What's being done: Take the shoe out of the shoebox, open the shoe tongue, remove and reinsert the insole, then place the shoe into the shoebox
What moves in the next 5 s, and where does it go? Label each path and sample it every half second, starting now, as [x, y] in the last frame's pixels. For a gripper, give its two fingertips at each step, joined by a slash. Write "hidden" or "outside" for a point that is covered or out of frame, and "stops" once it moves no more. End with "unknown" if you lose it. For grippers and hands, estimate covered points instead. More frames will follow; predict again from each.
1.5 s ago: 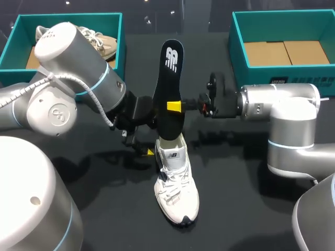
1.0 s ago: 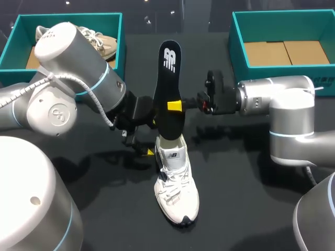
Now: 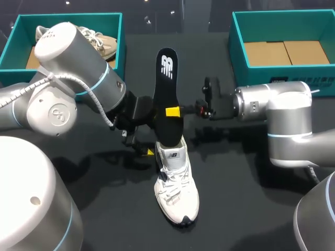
black insole with white logo: [168, 100] [168, 104] [168, 108] [168, 114] [168, 121] [169, 127] [169, 132] [169, 133] [170, 131] stops
robot's right gripper: [166, 113]/[165, 113] [165, 117]/[165, 116] [166, 121]/[166, 121] [165, 126]/[165, 126] [166, 133]/[166, 133] [167, 138]/[167, 138] [167, 145]/[167, 145] [167, 147]/[167, 147] [166, 143]/[166, 143] [165, 139]/[165, 138] [162, 130]/[162, 129]

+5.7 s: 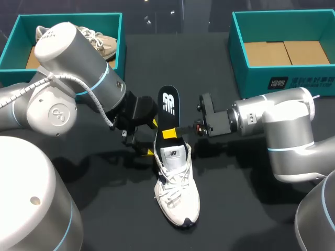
black insole with white logo: [171, 138] [171, 148] [171, 149] [173, 147] [173, 149] [173, 155] [173, 161] [174, 163] [174, 165] [174, 171] [175, 172]
robot's right gripper: [162, 135]/[163, 135] [162, 147]/[163, 147] [161, 147]/[161, 146] [161, 139]/[162, 138] [161, 130]/[161, 130] [160, 140]/[160, 140] [160, 149]/[161, 149] [161, 138]/[162, 137] [161, 132]/[161, 132] [161, 140]/[161, 140] [161, 147]/[161, 146]

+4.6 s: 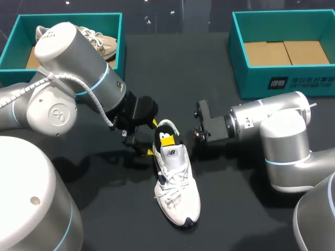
robot's right gripper: [161, 143]/[161, 143] [162, 145]/[162, 145] [162, 137]/[163, 135] [162, 135]/[162, 135] [161, 148]/[161, 148] [161, 139]/[162, 138] [163, 134]/[165, 133] [161, 140]/[162, 140] [163, 149]/[163, 149] [161, 138]/[164, 136] [166, 135]/[169, 134]

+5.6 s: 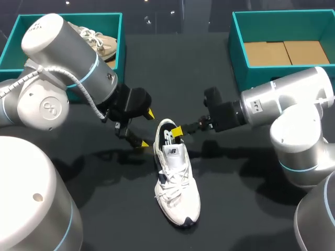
robot's left gripper: [151, 121]/[146, 146] [139, 114]/[130, 139] [122, 103]/[110, 127] [103, 88]/[89, 112] [102, 87]/[88, 111] [102, 87]/[88, 111] [102, 87]/[88, 111] [95, 86]/[80, 107] [96, 80]/[79, 99] stops
robot's right gripper: [172, 135]/[175, 134] [183, 130]/[187, 130] [195, 121]/[200, 121] [206, 114]/[207, 114] [205, 108]/[205, 108] [180, 109]/[180, 109] [166, 117]/[166, 117] [163, 120]/[163, 120] [162, 126]/[162, 126] [168, 129]/[168, 129] [173, 131]/[173, 131]

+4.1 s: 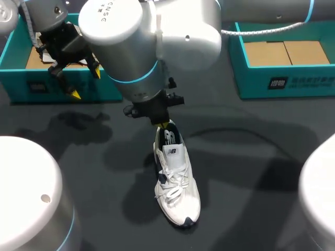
robot's right gripper: [162, 126]/[162, 126] [170, 129]/[170, 129] [172, 131]/[172, 131] [169, 142]/[169, 142] [174, 140]/[174, 140] [176, 140]/[176, 140] [175, 141]/[175, 141] [174, 141]/[174, 141] [170, 142]/[170, 142] [167, 136]/[167, 136] [169, 142]/[169, 142]

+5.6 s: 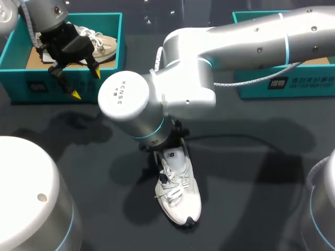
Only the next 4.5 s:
robot's right gripper: [173, 151]/[173, 151] [168, 137]/[168, 137] [167, 138]/[167, 138] [168, 147]/[168, 147] [170, 145]/[170, 145] [170, 153]/[170, 153] [171, 148]/[171, 148] [168, 144]/[169, 143] [163, 149]/[173, 146] [159, 154]/[177, 148]

